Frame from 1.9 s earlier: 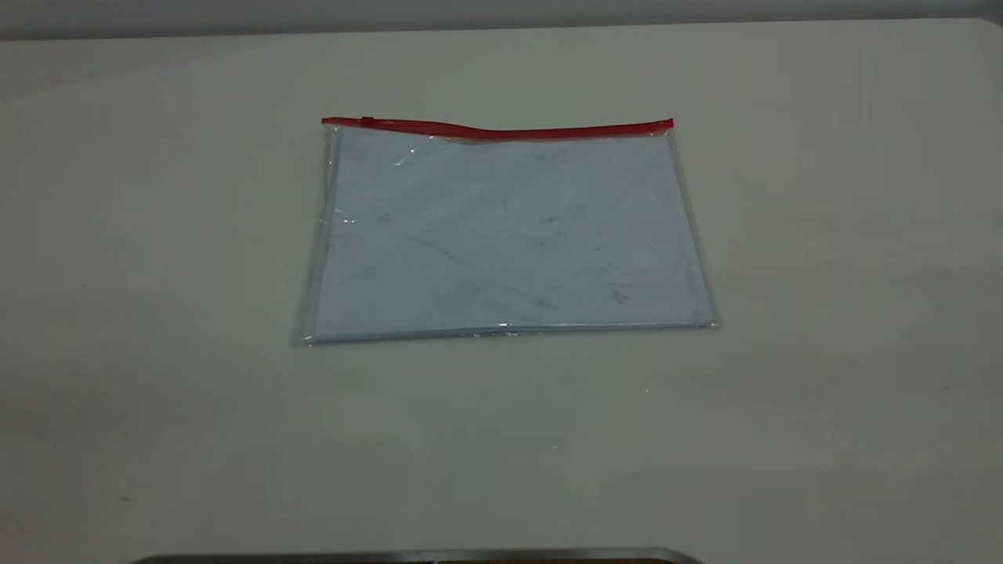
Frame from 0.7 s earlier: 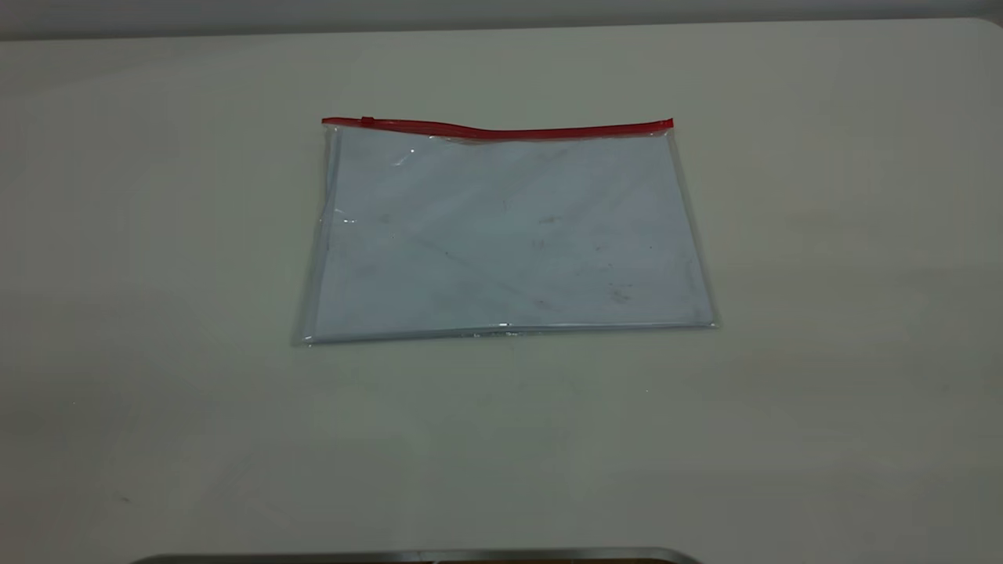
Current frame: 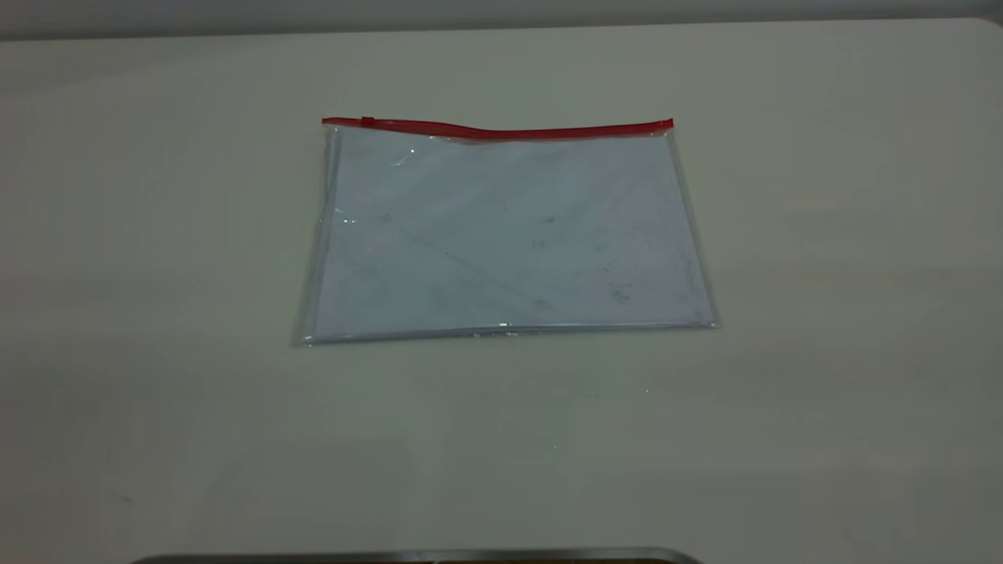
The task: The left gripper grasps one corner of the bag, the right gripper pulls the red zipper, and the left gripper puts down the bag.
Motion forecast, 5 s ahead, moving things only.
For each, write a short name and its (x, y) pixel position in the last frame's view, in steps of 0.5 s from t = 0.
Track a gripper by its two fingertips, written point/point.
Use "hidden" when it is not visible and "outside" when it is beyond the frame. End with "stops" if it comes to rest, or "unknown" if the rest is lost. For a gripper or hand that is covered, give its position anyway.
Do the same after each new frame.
clear plastic bag with red zipper: (506, 232) (506, 232) (506, 232) (506, 232) (506, 232) (506, 232) (506, 232) (507, 226) (511, 215) (553, 255) (565, 257)
robot's left gripper: outside outside outside (188, 84)/(239, 72) (249, 122)/(293, 112) (284, 151)/(323, 139) (319, 170)/(355, 158) (356, 150)/(359, 149) (391, 106)/(391, 109) (457, 122)/(456, 126) (488, 111)/(486, 115)
robot's right gripper: outside outside outside outside outside outside outside outside outside (726, 76)/(774, 43) (598, 108)/(635, 75)

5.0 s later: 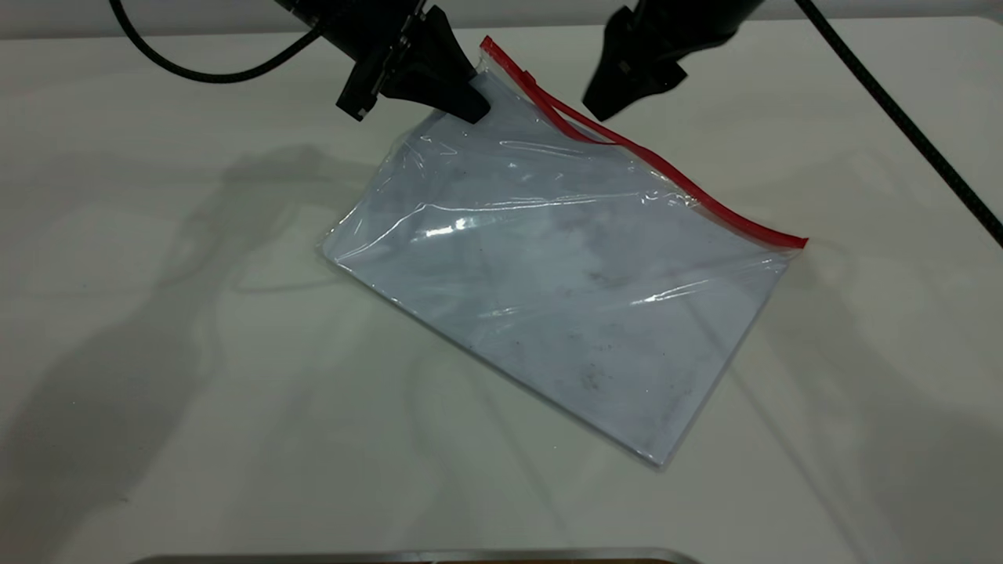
clear plastic bag with red zipper: (566, 257) (578, 267) (592, 267) (596, 266) (596, 265) (604, 263) (609, 262) (581, 257) (570, 261) (531, 265) (523, 280)
robot's left gripper: (488, 111)/(486, 115) (506, 106)/(503, 111) (516, 95)/(514, 99) (516, 95)/(514, 99) (518, 94)/(516, 98) (529, 84)/(527, 88) (534, 77)/(532, 81) (482, 57)/(481, 60) (459, 74)/(459, 77) (455, 77)/(454, 82) (434, 47)/(440, 76)
robot's right gripper: (593, 104)/(629, 72) (538, 80)/(570, 50) (538, 79)/(563, 56) (539, 59)/(550, 51) (545, 54)/(546, 53) (600, 81)/(602, 80) (668, 132)/(670, 131) (745, 211)/(747, 210) (819, 262)/(822, 261) (805, 249)/(811, 247) (758, 219)/(794, 201)

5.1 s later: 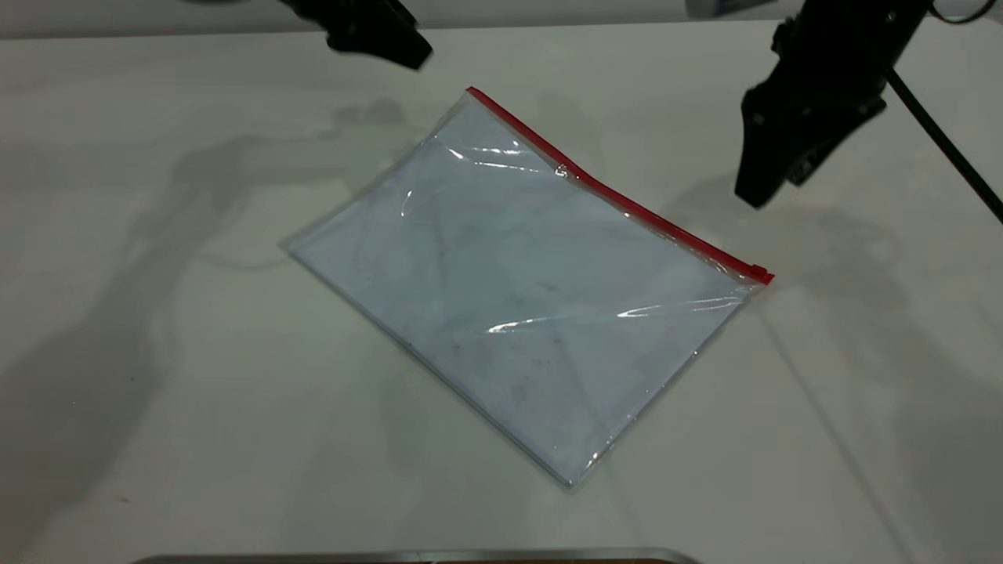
robot's left gripper: (416, 29)/(429, 58) outside outside outside outside outside outside outside outside outside outside
robot's right gripper: (748, 200)/(786, 179) outside outside outside outside outside outside stops

